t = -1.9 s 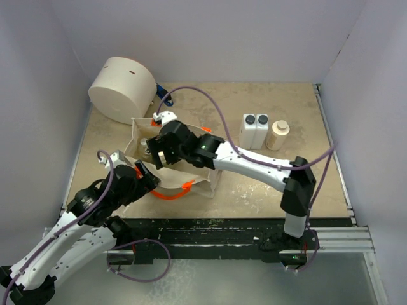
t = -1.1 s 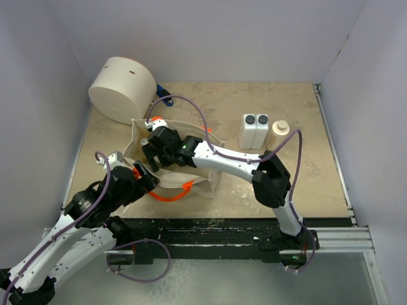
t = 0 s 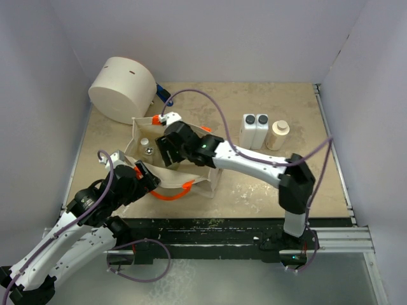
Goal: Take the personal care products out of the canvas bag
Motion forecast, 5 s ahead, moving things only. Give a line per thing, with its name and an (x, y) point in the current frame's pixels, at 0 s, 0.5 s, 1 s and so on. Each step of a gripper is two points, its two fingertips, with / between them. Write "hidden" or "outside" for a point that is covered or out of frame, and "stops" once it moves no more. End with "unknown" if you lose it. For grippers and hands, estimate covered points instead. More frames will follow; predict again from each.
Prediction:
pale green bottle: (172, 161) (197, 134) (238, 128) hidden (288, 153) (295, 141) (295, 142) (295, 142) (295, 142) hidden (295, 142)
robot's right gripper: (164, 156)/(180, 148) (193, 131)/(208, 130) (256, 125)/(272, 129) (264, 158)/(282, 163) (296, 149)/(310, 159) (296, 129)/(310, 137) (292, 135)/(307, 142) (295, 126)/(314, 137) (285, 136)/(304, 146) (203, 125)/(222, 123) (157, 152)/(175, 143)

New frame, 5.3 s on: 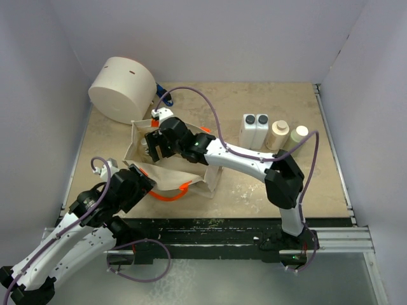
silver bottle with white cap: (148, 151) (147, 152) (146, 154) (151, 153) (164, 135) (196, 125) (242, 132) (254, 161) (249, 157) stops
robot's left gripper: (137, 198)/(154, 182) (137, 197)/(154, 181) (136, 196)/(153, 181) (137, 196)/(154, 180) (137, 196)/(154, 181) (137, 196)/(154, 181) (137, 196)/(154, 181) (138, 196)/(155, 181) (138, 196)/(155, 181) (135, 188)/(153, 175) (116, 163)/(136, 153)
robot's right gripper: (150, 153)/(167, 144) (142, 157)/(160, 146) (138, 157)/(154, 146) (144, 157)/(158, 148) (152, 132)/(168, 126) (187, 125)/(199, 128) (238, 115)/(254, 116) (245, 158)/(263, 156) (241, 153)/(258, 153) (240, 149)/(262, 150) (255, 123)/(280, 125)

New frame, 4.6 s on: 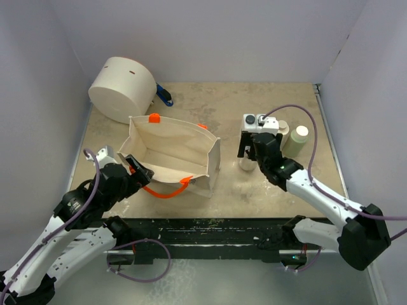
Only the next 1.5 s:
robot's left gripper: (133, 184)/(152, 171) (99, 145)/(121, 138) (69, 115)/(100, 116) (72, 113)/(104, 116)
robot's right gripper: (241, 145)/(264, 146) (264, 112)/(292, 113) (297, 109)/(326, 107) (292, 111)/(321, 108)

